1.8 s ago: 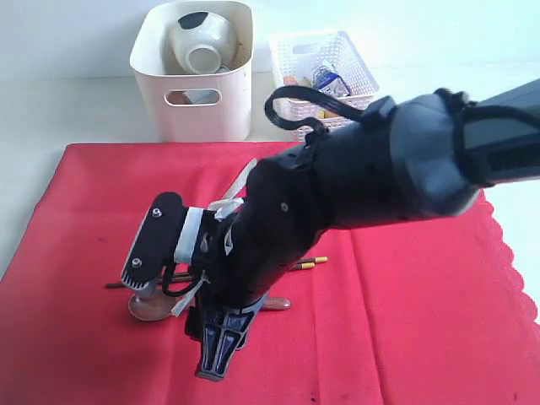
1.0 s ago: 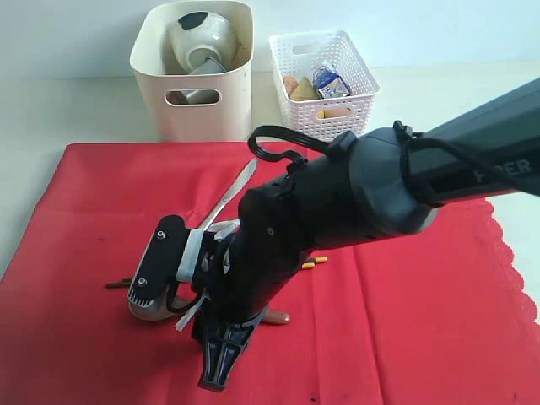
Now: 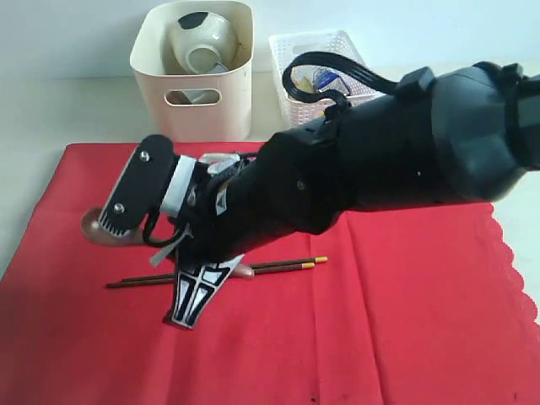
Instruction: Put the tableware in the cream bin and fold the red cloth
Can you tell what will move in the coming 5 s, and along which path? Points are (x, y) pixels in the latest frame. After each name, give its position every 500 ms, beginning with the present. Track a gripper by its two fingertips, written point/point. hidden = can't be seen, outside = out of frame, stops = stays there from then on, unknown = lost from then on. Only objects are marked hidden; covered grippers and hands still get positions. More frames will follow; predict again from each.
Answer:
brown wooden spoon: (159, 246) (190, 85) (202, 66) (185, 92) (181, 98) stops
robot's right gripper: (174, 260)/(178, 250) (167, 19)/(175, 14) (179, 16)/(187, 14) (170, 18)/(197, 11) outside outside (237, 81)/(237, 80) (261, 171)/(261, 171) (230, 252)/(231, 251) (206, 257)/(224, 229) (179, 288)/(196, 253)

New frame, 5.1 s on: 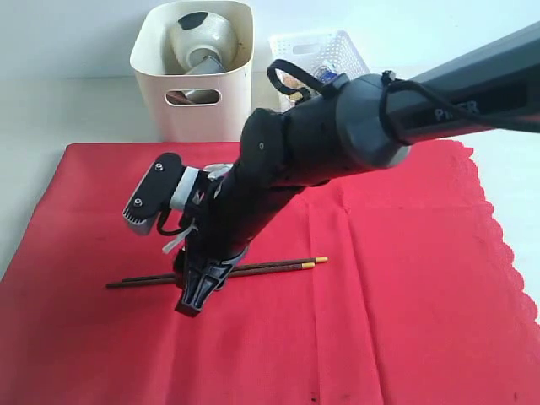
dark wooden chopstick: (224, 269) (228, 273) (236, 276) (246, 279) (254, 280) (253, 278) (253, 278) (254, 275) (257, 278) stops
dark wooden chopstick: (211, 276) (216, 277) (225, 279) (234, 282) (242, 284) (242, 283) (242, 283) (243, 281) (245, 283) stops
silver table knife: hidden (219, 208) (222, 208) (226, 208) (229, 208) (229, 208) (229, 208) (229, 208) (229, 208) hidden (229, 208)
robot's right gripper: (181, 290)/(197, 255) (205, 288)/(213, 265) (214, 287)/(217, 276) (223, 289)/(226, 278) (232, 283)/(232, 280) (227, 273)/(227, 269) (227, 296)/(234, 260) (238, 289)/(239, 279) (234, 267)/(234, 266) (208, 245)/(210, 238) (218, 296)/(229, 266)

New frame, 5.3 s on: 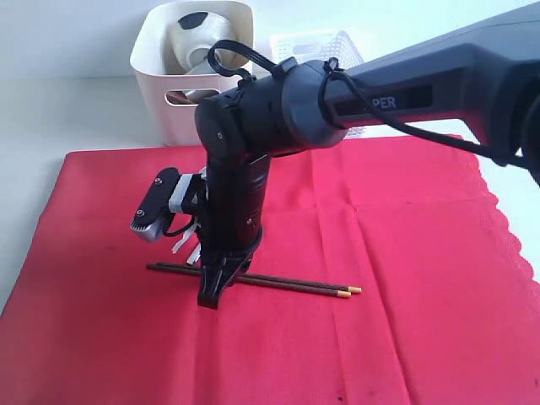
dark wooden chopstick: (258, 277) (257, 275) (259, 279) (262, 278) (263, 276) (263, 277) (262, 280) (260, 273) (224, 214) (187, 86) (214, 25)
dark wooden chopstick: (249, 281) (248, 280) (247, 284) (249, 285) (251, 282) (251, 283) (251, 288) (249, 281) (211, 220) (176, 86) (207, 24)
robot's right gripper: (223, 284)/(227, 274) (217, 266)/(218, 263) (222, 297)/(227, 269) (230, 294)/(229, 283) (214, 257)/(214, 257) (225, 283)/(223, 260) (233, 304)/(231, 290) (233, 301)/(231, 291) (208, 262)/(206, 251) outside outside

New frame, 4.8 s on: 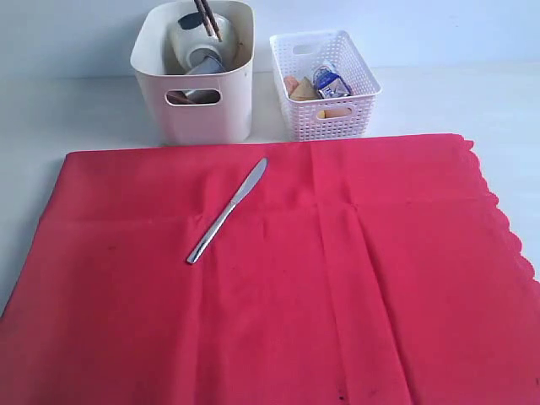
dark wooden chopstick: (211, 13) (218, 44) (208, 42) (201, 40) stops
dark wooden chopstick: (203, 11) (213, 44) (179, 46) (152, 47) stops
silver table knife: (229, 208) (229, 208) (229, 208) (229, 208) (229, 208) (229, 208) (229, 208) (252, 229) (246, 195) (231, 102) (217, 8)
robot's right gripper: outside outside outside outside (233, 179)/(234, 161) (225, 214)/(221, 178) (223, 230)/(217, 198) (233, 237)/(232, 231) (222, 198)/(223, 191) (151, 36)/(155, 29) outside

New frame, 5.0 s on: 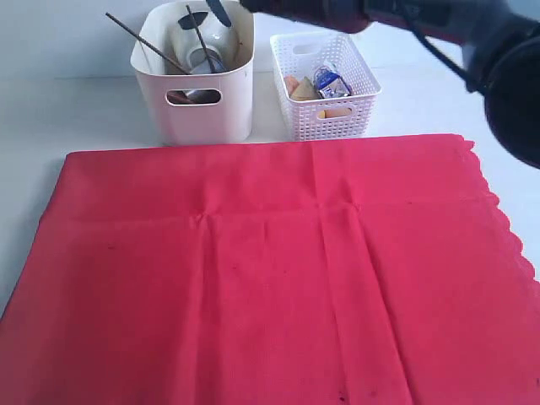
dark wooden chopstick: (201, 40) (185, 53) (181, 49) stops
dark wooden chopstick: (152, 47) (155, 70) stops
silver table knife: (217, 8) hidden (202, 94) stops
red scalloped cloth: (273, 279) (273, 279) (273, 279) (273, 279) (273, 279) (273, 279) (273, 279) (273, 279) (273, 279) (260, 279) (238, 277)
robot's left gripper: outside outside outside outside outside outside outside (51, 174)/(70, 173) (91, 199)/(143, 206) (127, 208)/(137, 210) (82, 176)/(85, 176)
robot's right gripper: outside outside outside outside (400, 41)/(401, 41) (385, 156)/(386, 156) (344, 218)/(345, 218) (338, 207)/(338, 207) (338, 207)/(338, 206) (338, 206)/(338, 206) (342, 221)/(342, 221)

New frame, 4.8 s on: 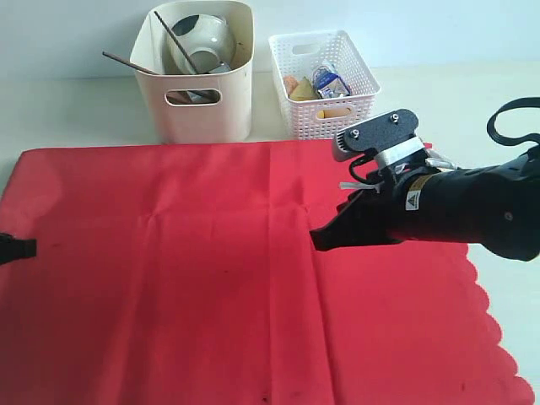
red scalloped cloth: (240, 279) (235, 273) (277, 276) (321, 279) (349, 281) (349, 281) (349, 281) (351, 279) stops
robot's left gripper: (86, 194)/(88, 194) (130, 130)/(133, 131) (302, 118)/(305, 120) (439, 165)/(441, 167) (493, 174)/outside (424, 130)/(463, 186) (389, 208)/(391, 210) (441, 109)/(443, 111) (369, 203)/(370, 206) (445, 142)/(447, 144) (388, 223)/(389, 226)
robot's right gripper: (341, 215)/(341, 215) (341, 220)/(342, 220) (397, 39)/(397, 39) outside outside outside outside outside stops

